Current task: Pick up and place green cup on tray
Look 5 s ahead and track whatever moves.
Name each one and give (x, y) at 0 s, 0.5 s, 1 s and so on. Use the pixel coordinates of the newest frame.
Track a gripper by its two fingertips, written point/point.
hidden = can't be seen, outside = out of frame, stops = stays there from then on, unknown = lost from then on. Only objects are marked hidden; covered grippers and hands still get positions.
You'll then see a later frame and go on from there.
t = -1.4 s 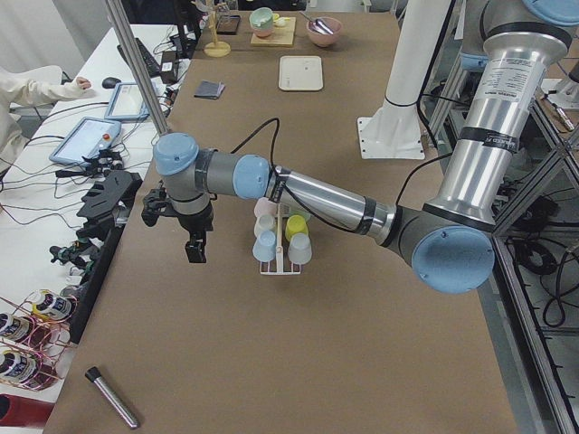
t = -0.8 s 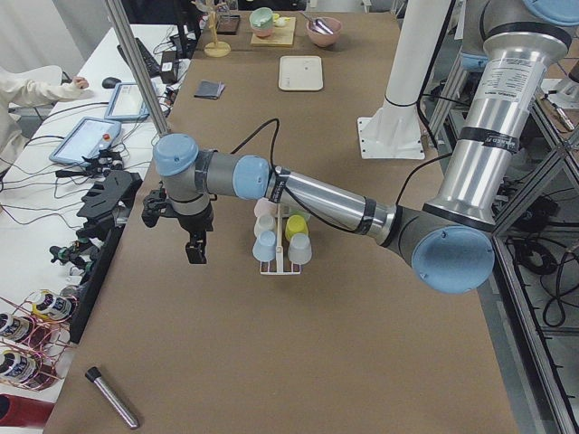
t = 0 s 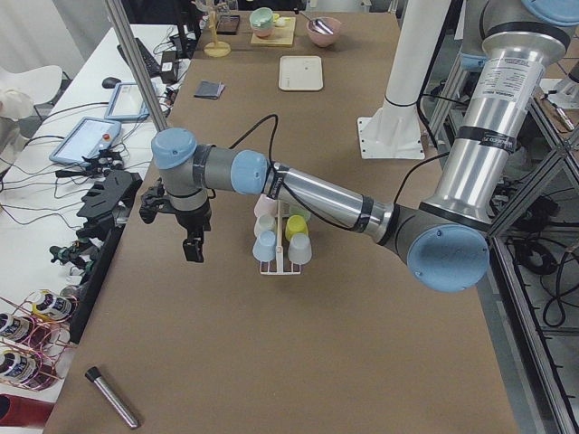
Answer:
robot's left gripper: (200, 261)/(207, 232) (203, 251)/(211, 224) (219, 219)/(230, 195) (242, 214)/(252, 191) (271, 209)/(277, 185) (292, 190)/(296, 168) (311, 177)/(312, 157) (330, 172)/(333, 155) (345, 170)/(350, 155) (349, 174)/(359, 162) (342, 184)/(359, 178)
robot's right gripper: (300, 15)/(303, 7) (299, 23)/(301, 15) (298, 35)/(300, 26) (296, 41)/(299, 33) (296, 48)/(298, 40) (298, 54)/(300, 46) (301, 58)/(302, 50) (302, 60)/(303, 54) stops

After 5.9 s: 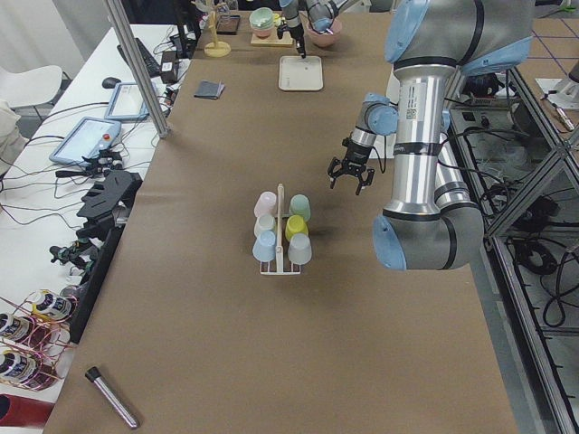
cream tray: (300, 73) (300, 73) (299, 73) (298, 72) (297, 72) (295, 71) (293, 71) (290, 68) (288, 76) (285, 88) (287, 102)
robot's left gripper: (332, 189)/(355, 195) (318, 187)/(340, 199) (313, 189)/(333, 202) (310, 198)/(330, 210) (305, 199)/(324, 213) (300, 196)/(317, 210) (299, 198)/(316, 213) (299, 202)/(315, 217) stops
robot's right gripper: (306, 59)/(306, 56) (306, 59)/(307, 57) (306, 59)/(306, 58) (306, 59)/(306, 58) (305, 59)/(305, 58) (304, 56)/(304, 56) (302, 53)/(302, 53) (301, 52)/(301, 52) (293, 54)/(293, 54) (292, 66)/(293, 66) (297, 86)/(297, 85)

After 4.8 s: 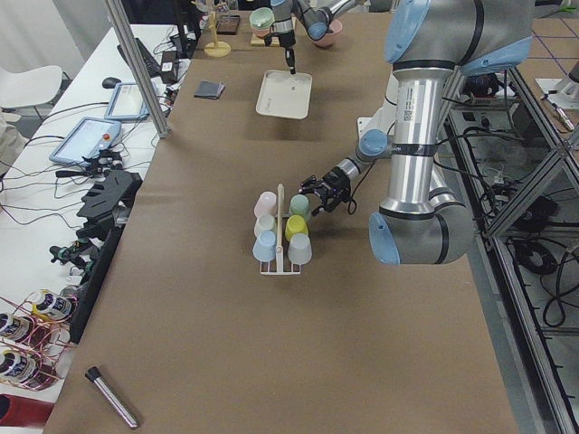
cream tray: (284, 94) (290, 110) (296, 126) (299, 136) (299, 141) (299, 146) stops
robot's left gripper: (296, 201)/(312, 215) (296, 203)/(311, 218) (294, 204)/(309, 219) (292, 203)/(306, 218) (291, 202)/(305, 218) (290, 203)/(304, 219) (289, 205)/(303, 221) (289, 207)/(303, 223) (289, 206)/(302, 221) (289, 205)/(301, 219) (289, 198)/(301, 212)
robot's right gripper: (294, 75)/(294, 75) (303, 96)/(303, 95) (306, 107)/(306, 107) (304, 113)/(304, 113) (303, 117)/(303, 117) (303, 118)/(303, 117) (299, 116)/(299, 110) (285, 95)/(285, 89) (279, 69)/(279, 63) (281, 51)/(279, 45) (281, 38)/(278, 30)

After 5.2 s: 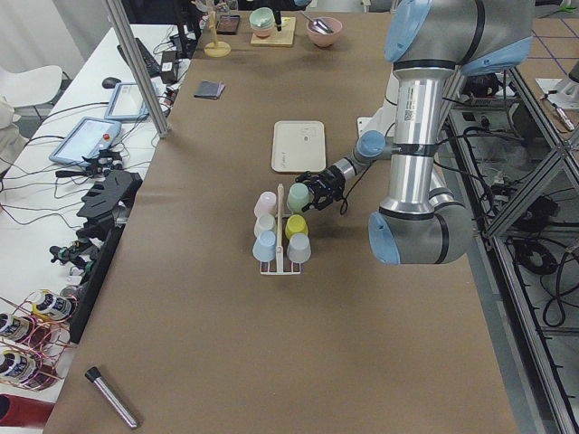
green cup: (299, 197) (299, 191) (298, 182) (295, 174) (291, 165) (290, 160) (292, 150) (294, 140) stops
robot's left gripper: (289, 196)/(301, 210) (289, 190)/(302, 205) (290, 181)/(303, 196) (286, 168)/(299, 184) (281, 159)/(293, 177) (280, 154)/(292, 169) (281, 143)/(292, 153) (285, 131)/(295, 135) (286, 134)/(296, 133) (286, 139)/(294, 133) (284, 134)/(293, 127)
robot's right gripper: (282, 31)/(280, 23) (285, 18)/(286, 10) (290, 15)/(290, 8) (292, 14)/(294, 6) (293, 11)/(296, 4) stops

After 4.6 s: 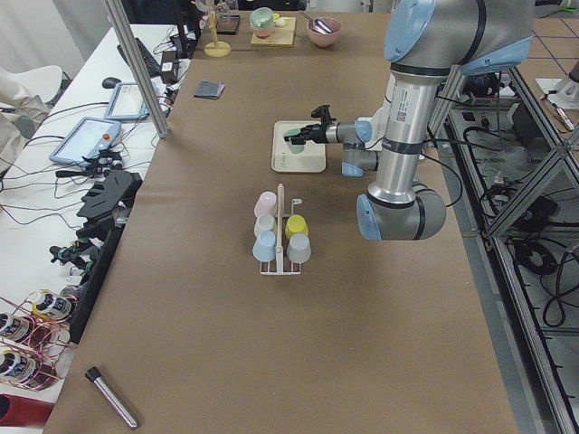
robot's left gripper: (285, 139)/(294, 132) (284, 134)/(292, 127) (281, 134)/(289, 127) (280, 134)/(288, 127) (280, 136)/(289, 129) (280, 136)/(290, 128) (280, 137)/(290, 128) (282, 135)/(292, 125) (284, 125)/(295, 113) (272, 119)/(284, 107) (240, 120)/(254, 108)

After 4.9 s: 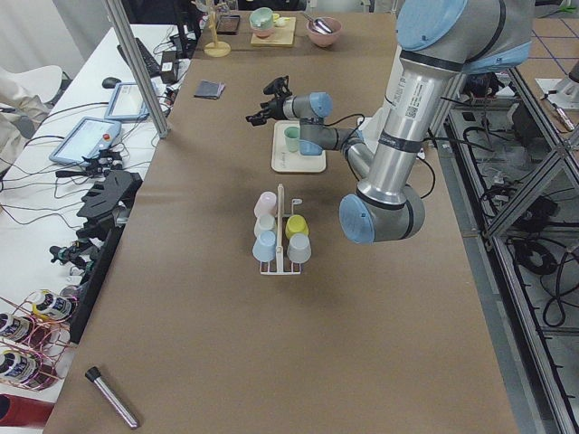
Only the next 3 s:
robot's left gripper: (247, 119)/(260, 107) (214, 127)/(228, 113) (184, 159)/(197, 141) (167, 208)/(178, 184) (172, 249)/(183, 220) (212, 294)/(222, 262) (238, 314)/(246, 281)

